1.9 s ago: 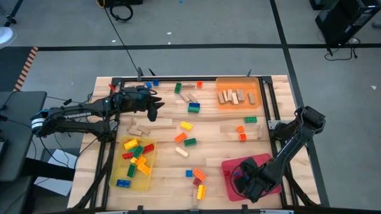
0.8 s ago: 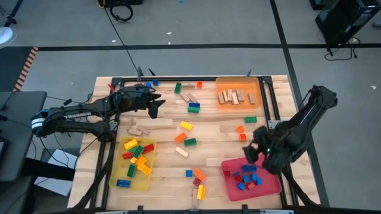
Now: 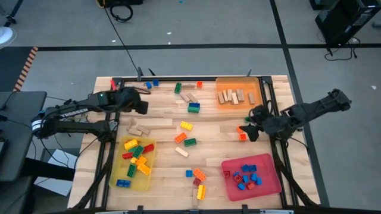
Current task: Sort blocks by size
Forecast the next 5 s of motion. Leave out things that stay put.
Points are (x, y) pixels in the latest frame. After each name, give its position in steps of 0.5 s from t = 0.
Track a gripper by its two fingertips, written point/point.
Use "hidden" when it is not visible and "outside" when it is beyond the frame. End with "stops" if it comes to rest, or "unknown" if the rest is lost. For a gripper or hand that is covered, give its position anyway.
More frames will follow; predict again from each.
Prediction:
tan wooden block: (130, 124) (130, 124) (130, 124) (130, 124) (141, 114) (169, 92) (189, 82) (194, 79) (198, 75) (201, 72) hidden
robot's left gripper: (135, 104)/(142, 106) (129, 115)/(136, 117) (127, 119)/(134, 122) (130, 122)/(135, 124) (138, 115)/(140, 116) (175, 82)/(176, 83) (192, 76)/(193, 76) (196, 76)/(197, 77) (195, 74)/(197, 76) (190, 66)/(193, 69) (182, 64)/(186, 67)
robot's right gripper: (239, 128)/(246, 120) (234, 125)/(239, 116) (234, 126)/(238, 117) (233, 126)/(238, 117) (232, 123)/(237, 114) (217, 108)/(221, 103) (196, 94)/(197, 89) (188, 89)/(189, 86) (190, 83)/(190, 82) (206, 79)/(207, 78) (228, 92)/(230, 92)

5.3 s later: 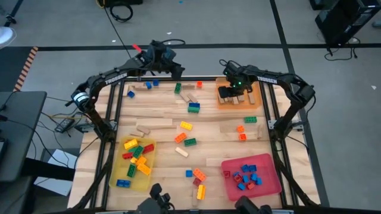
robot's left gripper: (181, 66)/(185, 69) (184, 75)/(187, 79) (185, 107)/(186, 113) (187, 131)/(185, 137) (185, 146)/(182, 153) (183, 149)/(181, 155) (187, 142)/(185, 146) (198, 110)/(198, 114) (198, 100)/(198, 104) (195, 94)/(196, 98) (196, 94)/(196, 98)
robot's right gripper: (229, 98)/(232, 97) (230, 95)/(234, 94) (233, 95)/(237, 93) (235, 97)/(239, 95) (235, 99)/(239, 97) (235, 99)/(239, 97) (236, 101)/(239, 98) (241, 95)/(245, 93) (215, 98)/(217, 97) (200, 100)/(203, 99) (194, 99)/(196, 98)

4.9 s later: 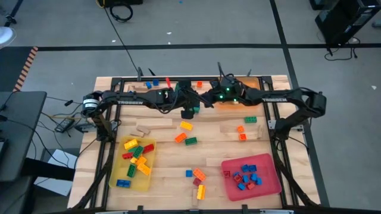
robot's left gripper: (196, 94)/(196, 98) (197, 93)/(198, 100) (201, 87)/(204, 96) (202, 96)/(205, 105) (196, 91)/(199, 99) (192, 87)/(195, 95) (194, 89)/(197, 97) (189, 84)/(192, 92) (187, 92)/(191, 101) stops
robot's right gripper: (194, 99)/(197, 97) (194, 98)/(195, 98) (209, 90)/(211, 89) (234, 94)/(235, 94) (235, 92)/(238, 92) (237, 89)/(244, 89) (245, 90)/(251, 89) (245, 104)/(249, 103) (252, 122)/(253, 121) (253, 119)/(255, 118) (250, 124)/(255, 121)

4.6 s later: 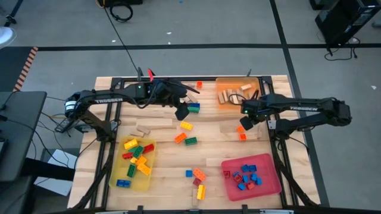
large green toy brick: hidden hidden hidden hidden hidden hidden hidden (237, 119) (219, 109) (200, 103) (181, 105)
robot's left gripper: (186, 96)/(191, 104) (185, 94)/(190, 102) (185, 93)/(190, 101) (184, 92)/(190, 100) (184, 92)/(189, 100) (182, 93)/(188, 101) (183, 96)/(188, 104) (191, 94)/(195, 103) (189, 86)/(193, 95) (177, 90)/(180, 100) (168, 97)/(170, 105)
robot's right gripper: (253, 121)/(255, 120) (248, 123)/(254, 121) (243, 120)/(255, 118) (240, 120)/(252, 118) (239, 120)/(251, 118) (238, 119)/(248, 117) (240, 120)/(245, 119) (235, 125)/(239, 123) (220, 118)/(222, 116) (199, 107)/(201, 102) (178, 112)/(180, 107)

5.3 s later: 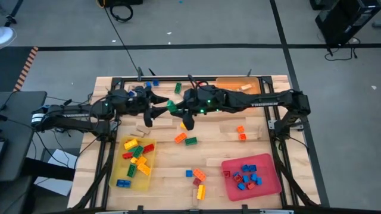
large green toy brick: (172, 107) (173, 106) (174, 105) (176, 104) (176, 106) (176, 106) (175, 105) (158, 109) (140, 127) hidden hidden
robot's left gripper: (171, 101)/(171, 110) (171, 105)/(171, 114) (171, 102)/(170, 112) (177, 101)/(176, 110) (179, 101)/(178, 111) (180, 104)/(179, 109) (179, 101)/(178, 107) (159, 105)/(162, 110) (138, 135)/(143, 138) (126, 159)/(131, 161) (124, 161)/(131, 164)
robot's right gripper: (171, 113)/(172, 108) (172, 108)/(173, 103) (177, 107)/(178, 101) (175, 110)/(176, 105) (175, 113)/(176, 107) (176, 114)/(177, 108) (180, 115)/(183, 105) (189, 113)/(194, 103) (190, 114)/(194, 103) stops

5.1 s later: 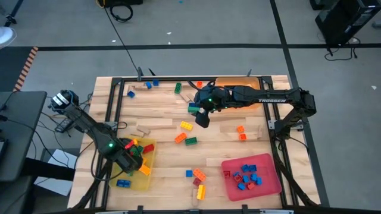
tan wooden block: (185, 97) (185, 97) (185, 97) (185, 97) (185, 97) (185, 97) (185, 97) hidden hidden (200, 85) (220, 77)
robot's left gripper: (123, 160)/(131, 163) (122, 157)/(130, 162) (131, 145)/(138, 151) (137, 115)/(143, 122) (156, 98)/(160, 105) (153, 89)/(157, 96) (155, 91)/(159, 98) (155, 89)/(159, 96) stops
robot's right gripper: (192, 115)/(196, 104) (190, 114)/(194, 103) (189, 114)/(193, 103) (182, 106)/(188, 96) (177, 95)/(184, 88) (181, 95)/(187, 89) (180, 97)/(186, 91) (187, 100)/(190, 96) (187, 96)/(190, 93) (194, 81)/(197, 79) (217, 77)/(221, 75)

